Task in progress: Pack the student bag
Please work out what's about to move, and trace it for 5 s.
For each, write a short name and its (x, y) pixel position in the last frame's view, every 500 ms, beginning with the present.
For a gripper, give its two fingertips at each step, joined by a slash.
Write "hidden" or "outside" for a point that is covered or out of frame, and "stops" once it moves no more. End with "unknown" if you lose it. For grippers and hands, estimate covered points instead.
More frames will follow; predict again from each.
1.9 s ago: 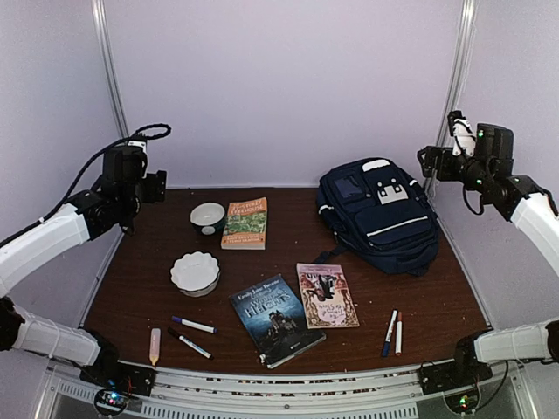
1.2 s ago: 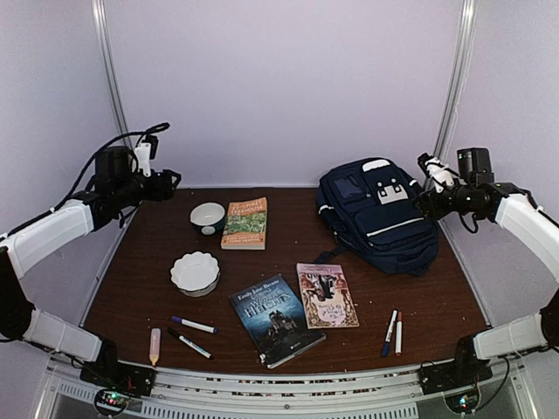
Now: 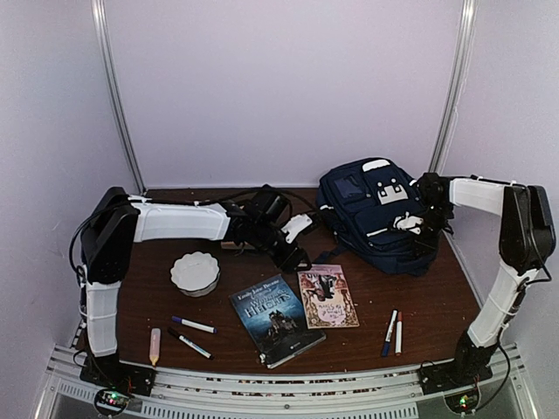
navy blue backpack: (378, 216) (378, 216) (370, 219) stops
left gripper: (309, 265)/(294, 271) (307, 272)/(289, 277) (292, 289)/(274, 291) (287, 281)/(271, 285) (298, 247)/(289, 256) (302, 266)/(289, 272) (307, 280)/(290, 284) (312, 280)/(293, 286) stops
right gripper: (417, 252)/(422, 255) (415, 246)/(418, 248) (388, 225)/(392, 226) (382, 219)/(388, 223) (379, 239)/(390, 248) (356, 271)/(370, 273) (341, 291)/(357, 288) (337, 294)/(353, 292) stops

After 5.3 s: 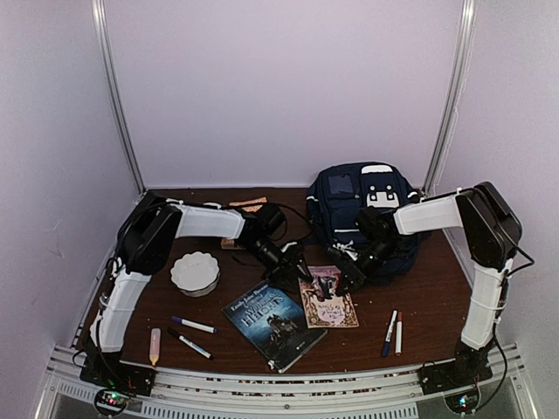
pink paperback book: (327, 295) (327, 295) (325, 293) (317, 284) (315, 246) (331, 219) (333, 208) (335, 198) (325, 205) (300, 205) (298, 212)
left gripper: (312, 280)/(295, 290) (314, 280)/(299, 289) (310, 279)/(304, 283) (306, 266)/(302, 269) (303, 230)/(300, 231) (315, 205)/(313, 208) (318, 203)/(316, 206) (321, 202)/(319, 203) (313, 207)/(310, 208) (290, 206)/(287, 208) (288, 214)/(286, 215)
right gripper: (337, 294)/(353, 292) (337, 294)/(353, 292) (337, 293)/(352, 291) (343, 279)/(358, 280) (352, 234)/(365, 239) (341, 228)/(355, 231) (341, 217)/(354, 222) (341, 207)/(353, 213) (366, 221)/(375, 228) (380, 251)/(393, 254) (375, 259)/(384, 260)

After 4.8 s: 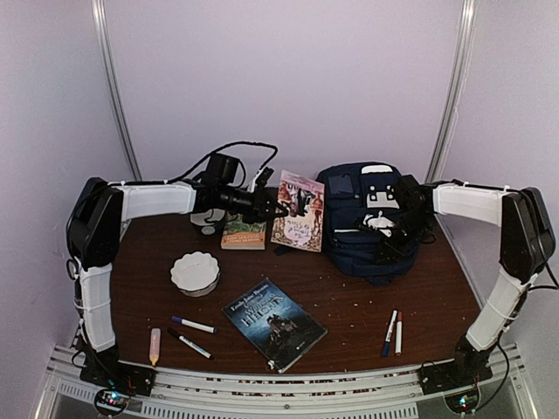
navy blue backpack: (367, 220) (366, 216) (365, 210) (358, 216) (351, 227) (351, 227) (350, 227) (351, 224) (352, 221) (350, 225) (349, 225)
pink paperback book: (299, 211) (297, 217) (294, 226) (284, 233) (275, 241) (272, 240) (269, 241) (272, 242) (277, 244) (274, 254) (264, 255)
left gripper: (288, 212)/(286, 214) (287, 218)/(284, 220) (285, 226)/(282, 228) (273, 233)/(271, 235) (262, 240)/(260, 242) (259, 239)/(257, 241) (257, 239)/(254, 241) (260, 241)/(257, 243) (264, 243)/(262, 245) (262, 253)/(260, 254) (254, 254)/(251, 256)
right gripper: (376, 259)/(388, 261) (371, 248)/(378, 249) (366, 229)/(370, 231) (347, 230)/(351, 231) (332, 244)/(339, 245) (332, 251)/(343, 251) (331, 261)/(344, 261) (333, 240)/(342, 240) (336, 211)/(342, 213) (333, 228)/(347, 228) (333, 257)/(347, 257)

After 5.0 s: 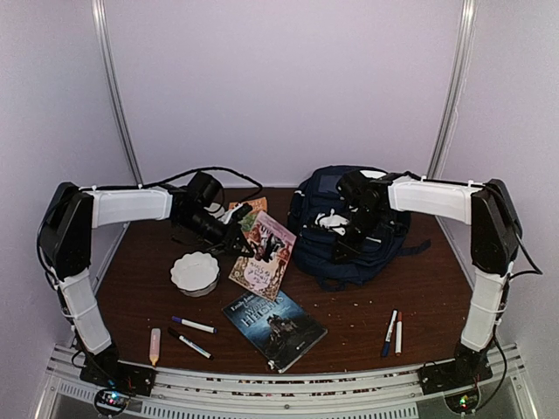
pink paperback book: (263, 255) (263, 255) (269, 256) (293, 250) (323, 228) (332, 213) (332, 212) (331, 214) (330, 216) hidden hidden
left gripper: (253, 254)/(251, 256) (253, 254)/(251, 256) (258, 255)/(256, 256) (282, 249)/(279, 250) (313, 227)/(310, 228) (324, 213)/(322, 215) (325, 211)/(321, 217) (323, 212)/(316, 224) (320, 214)/(311, 230) (297, 235)/(285, 248) (262, 267)/(247, 272)
right gripper: (333, 259)/(347, 259) (339, 261)/(346, 261) (342, 233)/(346, 234) (340, 196)/(345, 197) (337, 181)/(342, 182) (333, 179)/(338, 180) (333, 184)/(338, 186) (336, 194)/(341, 196) (339, 203)/(343, 205) (339, 229)/(349, 229) (339, 263)/(355, 261)

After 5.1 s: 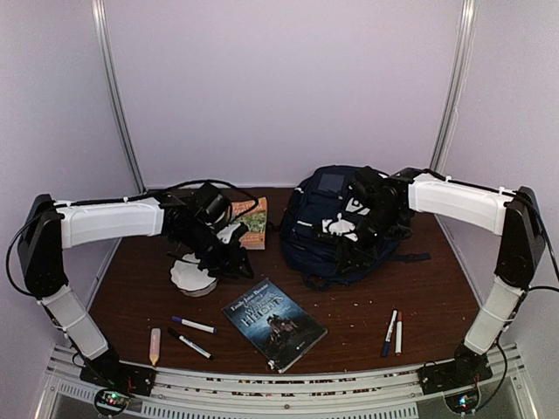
dark blue Wuthering Heights book: (274, 325) (274, 325) (274, 325) (276, 319) (276, 307) (266, 281) (266, 276) (271, 280) stops
left gripper: (252, 276)/(236, 278) (245, 323)/(227, 319) (245, 323)/(229, 320) (251, 311)/(235, 311) (257, 290)/(240, 293) (250, 266)/(234, 269) (251, 259)/(235, 264) (256, 266)/(238, 270) (259, 270)/(240, 273) (259, 269)/(241, 273) (262, 252)/(246, 258)
right gripper: (339, 272)/(357, 270) (325, 324)/(344, 317) (314, 326)/(332, 320) (307, 316)/(324, 310) (296, 296)/(311, 292) (281, 265)/(296, 264) (278, 256)/(293, 255) (281, 259)/(295, 257) (279, 254)/(294, 255) (283, 245)/(294, 250) (279, 238)/(290, 244)

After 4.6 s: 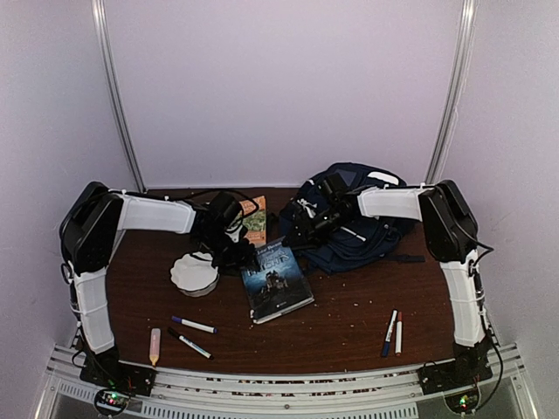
dark blue Wuthering Heights book: (274, 280) (270, 285) (268, 288) (268, 288) (266, 283) (262, 276) (259, 273) (259, 273) (262, 272) (285, 232) (318, 178)
left gripper: (259, 269)/(241, 273) (263, 246)/(248, 252) (260, 252)/(245, 257) (253, 288)/(235, 290) (252, 283)/(234, 285) (257, 263)/(239, 265) (258, 259)/(239, 263) (254, 275)/(235, 278) (251, 280)/(234, 282) (255, 241)/(241, 248) (282, 191)/(278, 202)
right gripper: (284, 244)/(294, 249) (278, 236)/(288, 242) (281, 245)/(293, 250) (290, 273)/(305, 275) (283, 273)/(298, 272) (270, 253)/(286, 254) (269, 251)/(284, 253) (269, 261)/(286, 262) (267, 261)/(282, 263) (291, 223)/(301, 225) (328, 173)/(333, 177)

